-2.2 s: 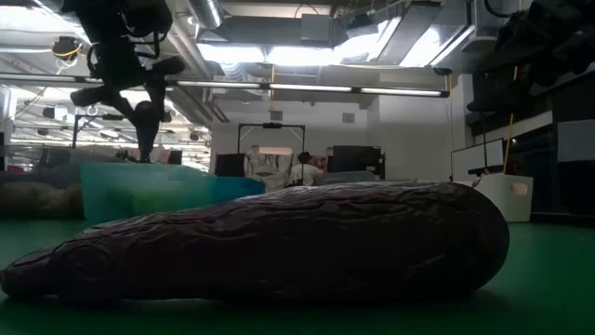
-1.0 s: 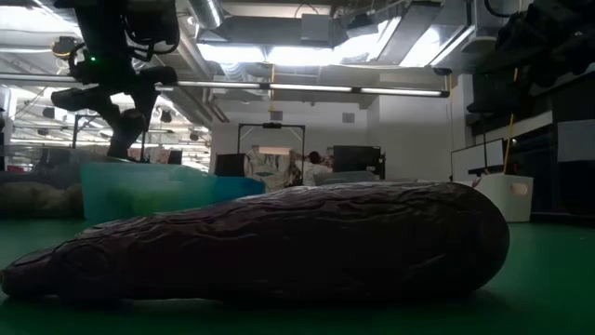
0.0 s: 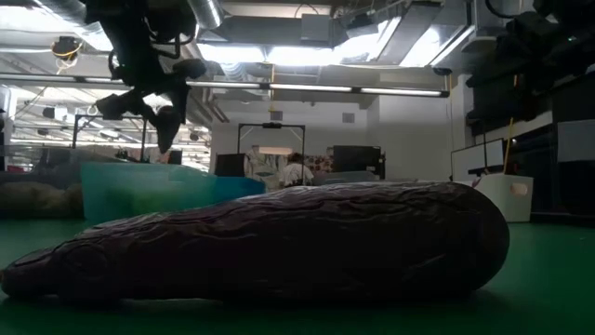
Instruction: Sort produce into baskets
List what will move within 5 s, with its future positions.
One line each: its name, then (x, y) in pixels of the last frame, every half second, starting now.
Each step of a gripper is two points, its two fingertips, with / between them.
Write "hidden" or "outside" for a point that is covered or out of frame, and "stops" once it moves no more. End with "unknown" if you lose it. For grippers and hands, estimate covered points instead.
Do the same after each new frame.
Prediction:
robot's left gripper: (166, 134)/(184, 124) (165, 137)/(184, 128) (164, 139)/(186, 129) (153, 141)/(182, 129) (141, 127)/(168, 114) (163, 112)/(190, 96) (181, 98)/(206, 74) (223, 60)/(239, 23) outside outside (290, 62)/outside

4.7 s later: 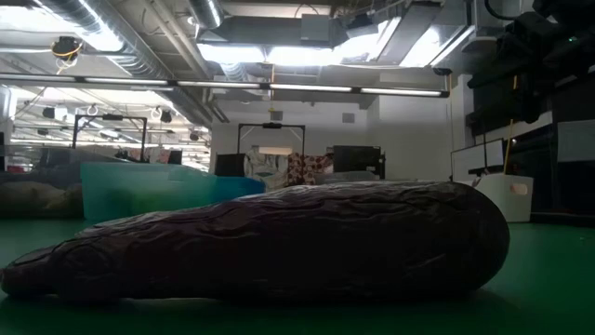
long wrinkled purple eggplant: (277, 245) (277, 245) (277, 245) (280, 243) (291, 219) (265, 139) (208, 58) (163, 78) (152, 104) (154, 120) (152, 127)
robot's left gripper: outside (293, 98)/(311, 10) (285, 232)/(306, 230) (271, 272)/(281, 295) (278, 261)/(290, 267) (280, 143)/(302, 128) (216, 70)/(233, 64) (157, 87)/(173, 90) (141, 112)/(150, 118) (147, 126)/(152, 130) (146, 127)/(148, 130)

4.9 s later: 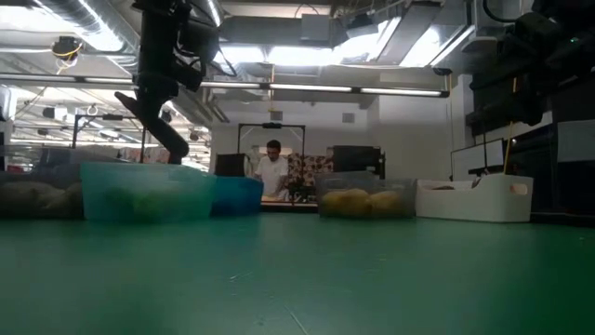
long wrinkled purple eggplant: (154, 126) (136, 135) (118, 149) (147, 154) (153, 154) hidden hidden hidden hidden hidden hidden
robot's left gripper: (148, 128)/(150, 130) (131, 136)/(132, 139) (106, 156)/(105, 160) (152, 160)/(153, 162) (146, 154)/(146, 159) (148, 159)/(148, 162) (147, 158)/(150, 163) (186, 126)/(192, 123) (303, 2)/outside (337, 39)/outside (377, 72)/(401, 21)
robot's right gripper: (475, 91)/(477, 124) (475, 91)/(477, 124) (475, 91)/(477, 124) (475, 91)/(477, 124) (475, 91)/(477, 124) (473, 93)/(477, 125) (473, 93)/(477, 125) (473, 93)/(477, 125) (492, 70)/(481, 113) (520, 44)/(495, 101) (510, 25)/(475, 86)

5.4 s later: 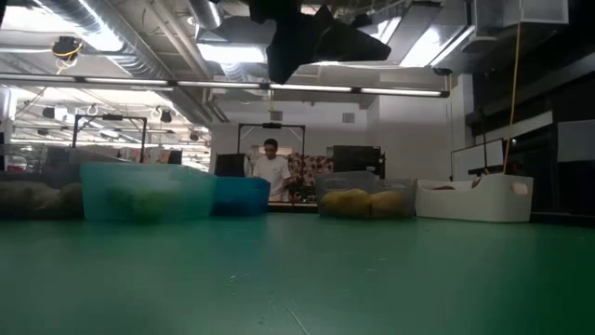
white garlic bulb: hidden hidden hidden hidden hidden hidden hidden (534, 206) (348, 158) (327, 146) (320, 147)
robot's left gripper: (387, 52)/outside (387, 41)/outside (386, 40)/outside (384, 36)/outside (383, 32)/outside (379, 13)/outside (369, 8)/outside outside (236, 37)/(245, 8) (222, 51)/(228, 29) (227, 106)/(236, 95)
robot's right gripper: outside outside/(518, 3) outside/(564, 96) outside outside outside outside (567, 254)/(514, 231) (346, 182)/(334, 182) (326, 155)/(310, 170) (315, 160)/(304, 168)

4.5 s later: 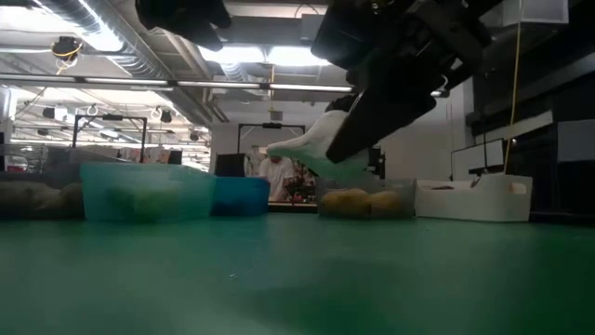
white garlic bulb: (327, 146) (320, 147) (324, 151) (325, 152) (333, 156) (324, 151) (321, 149) (316, 147) stops
robot's left gripper: (222, 51)/(228, 29) (227, 106)/(236, 95) (253, 150)/(267, 138) (283, 175)/(296, 137) (286, 183)/(301, 153) (311, 158)/(326, 125) (314, 153)/(329, 118) (305, 166)/(320, 136) (302, 171)/(316, 143) (304, 166)/(312, 150) (304, 166)/(311, 151)
robot's right gripper: (326, 155)/(310, 170) (315, 160)/(304, 168) (320, 169)/(310, 175) (318, 167)/(307, 171) (332, 178)/(318, 182) (315, 163)/(304, 169) (310, 159)/(300, 165) stops

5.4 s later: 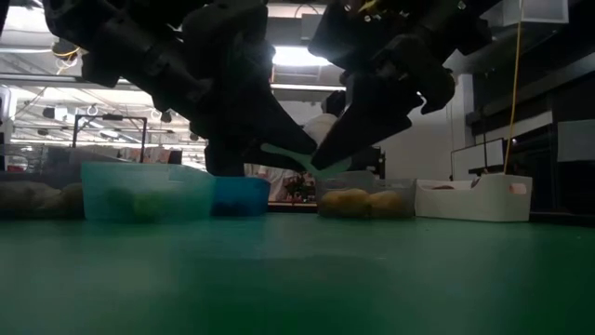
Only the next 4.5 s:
white garlic bulb: (318, 148) (313, 163) (255, 92) (218, 92) (181, 93) (152, 93) hidden hidden hidden hidden
robot's left gripper: (305, 165)/(310, 153) (296, 177)/(302, 165) (243, 111)/(248, 98) (162, 102)/(169, 95) (145, 110)/(154, 103) (128, 95)/(137, 91) (68, 96)/(81, 94) (122, 89)/(139, 77) (171, 3)/outside outside
robot's right gripper: (313, 164)/(302, 167) (346, 192)/(325, 187) (404, 227)/(372, 214) (403, 226)/(370, 214) (401, 225)/(369, 213) (398, 237)/(366, 224) (402, 244)/(368, 232) (389, 238)/(357, 227) outside/(362, 23) outside

